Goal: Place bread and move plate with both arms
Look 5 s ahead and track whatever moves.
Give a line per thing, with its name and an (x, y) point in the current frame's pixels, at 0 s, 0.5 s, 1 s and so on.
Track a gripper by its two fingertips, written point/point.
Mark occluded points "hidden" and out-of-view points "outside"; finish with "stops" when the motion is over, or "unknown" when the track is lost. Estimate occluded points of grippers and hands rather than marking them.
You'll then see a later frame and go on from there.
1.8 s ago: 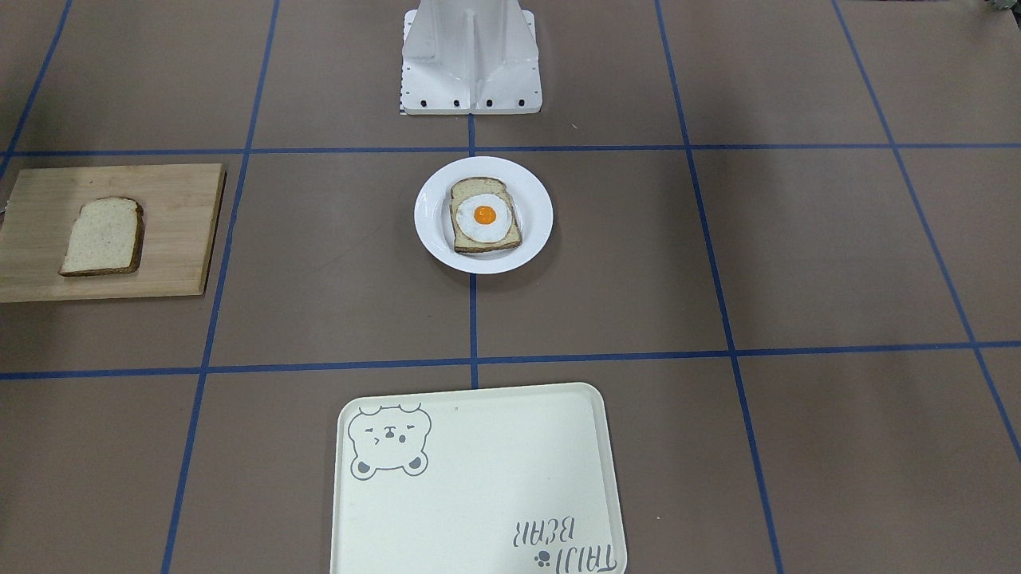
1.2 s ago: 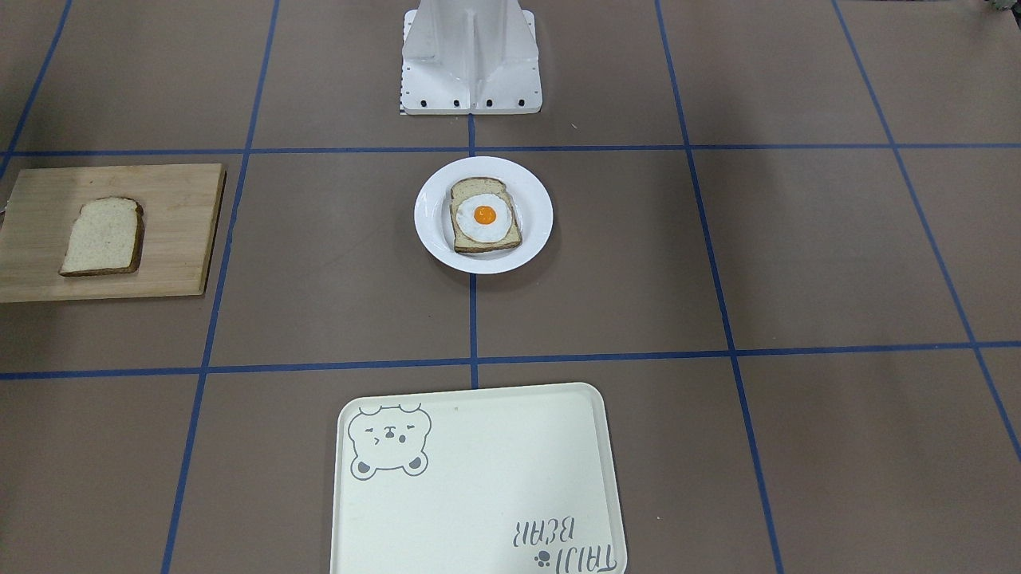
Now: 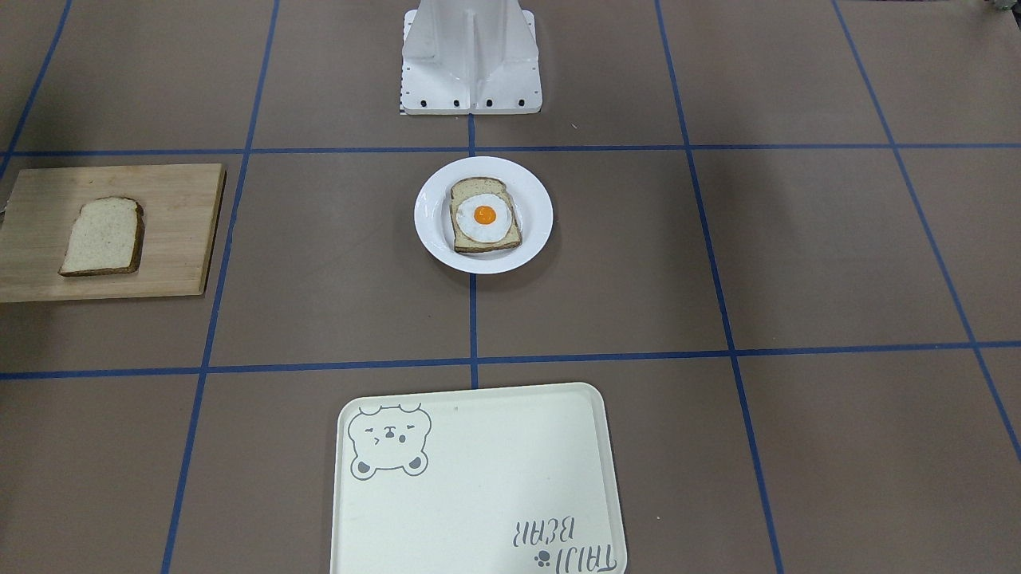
plain bread slice: (104, 236) (104, 236) (104, 236) (104, 236) (104, 236) (105, 236) (106, 236) (107, 235) (111, 230) (114, 224) (177, 226)
robot's right gripper: outside outside outside (65, 223)/(14, 230) (83, 227)/(56, 231) (86, 234)/(64, 237) (95, 234)/(76, 238) (91, 235)/(89, 235) (95, 228)/(93, 229) (78, 209)/(76, 209) (86, 214)/(84, 215)

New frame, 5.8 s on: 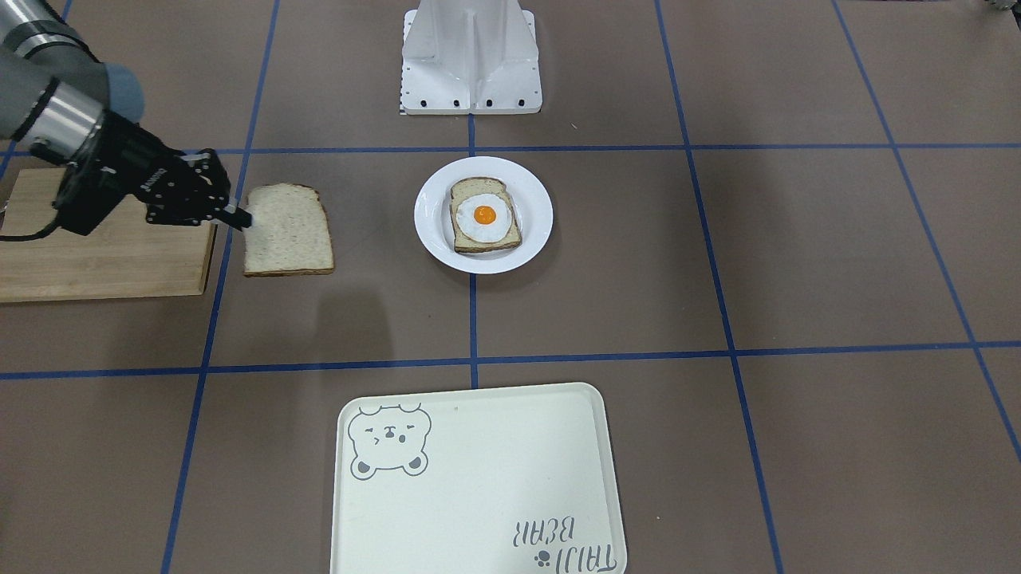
plain bread slice: (287, 230) (420, 214) (482, 199) (492, 203) stops
robot's left gripper: outside outside outside outside outside outside outside (991, 245)/(930, 218) (847, 246)/(797, 221) (713, 238)/(669, 218) (644, 234)/(601, 216)
robot's right gripper: (245, 223)/(243, 225) (390, 210)/(388, 211) (459, 191)/(457, 193) (465, 200)/(463, 201) (461, 204)/(459, 206) (453, 209)/(419, 235) (351, 268)/(298, 289) (157, 311)/(90, 325) outside outside outside

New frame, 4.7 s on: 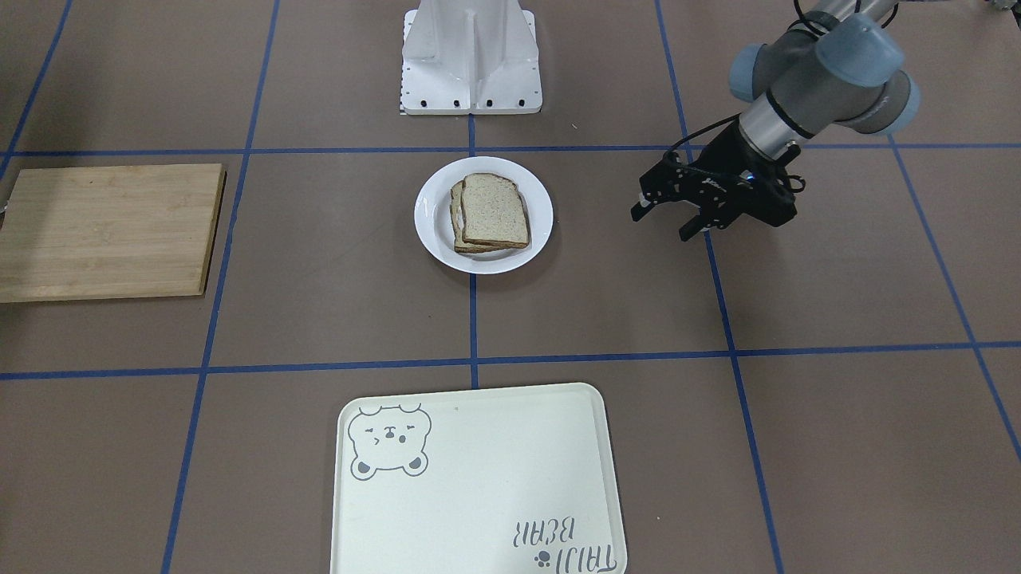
plain bread slice: (493, 210) (493, 210) (493, 210) (489, 207) (481, 201) (473, 195) (459, 195) (445, 196) (436, 218) (432, 266) (442, 360)
white round plate: (483, 214) (483, 214) (483, 214) (480, 212) (474, 209) (467, 206) (467, 211) (466, 216) (466, 238) (468, 280) (480, 362)
bread slice with fried egg: (483, 215) (483, 215) (483, 215) (480, 214) (475, 211) (469, 209) (467, 215) (465, 221) (465, 243) (468, 287) (481, 368)
robot's left gripper: (677, 237)/(633, 218) (620, 227)/(580, 209) (568, 205)/(544, 193) (560, 206)/(542, 196) (544, 204)/(530, 193) (522, 192)/(515, 187) (522, 189)/(520, 187) (515, 184)/(513, 183) (505, 188)/(504, 187) (501, 219)/(500, 219) (507, 321)/(507, 321)

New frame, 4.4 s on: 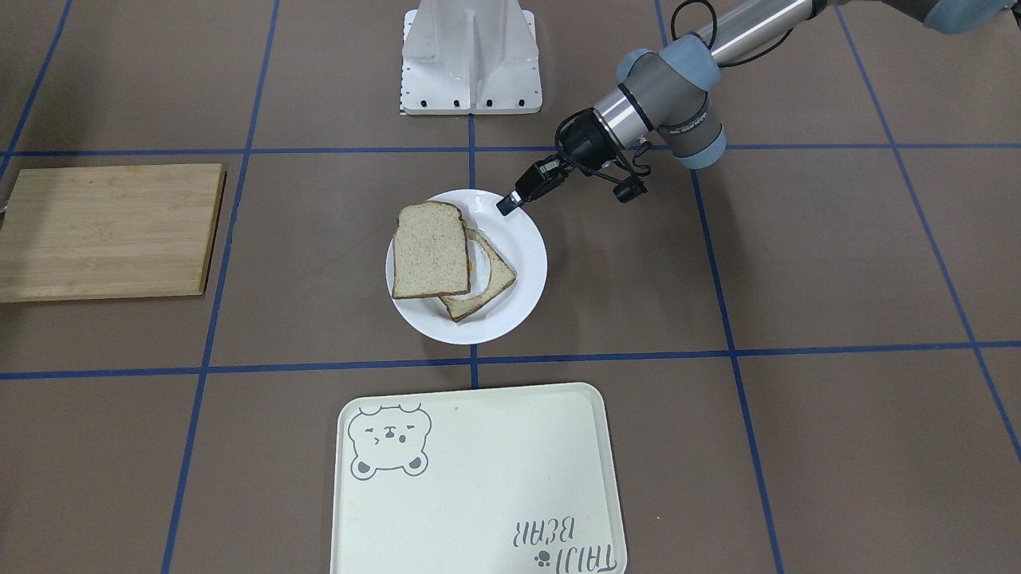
plain bread slice: (431, 250) (441, 344) (450, 438) (458, 508) stops
white round plate: (466, 266) (478, 348) (490, 429) (499, 491) stops
bread slice with fried egg: (466, 273) (479, 354) (491, 436) (500, 497) (497, 493) stops
robot's left gripper: (500, 211)/(499, 211) (504, 300)/(504, 300) (510, 396)/(510, 398) (490, 413)/(489, 415) (489, 379)/(478, 397) (505, 296)/(485, 306) (553, 234)/(505, 222) (637, 254)/(578, 235) (817, 274)/(748, 253) outside/(960, 244) outside/(1016, 223)

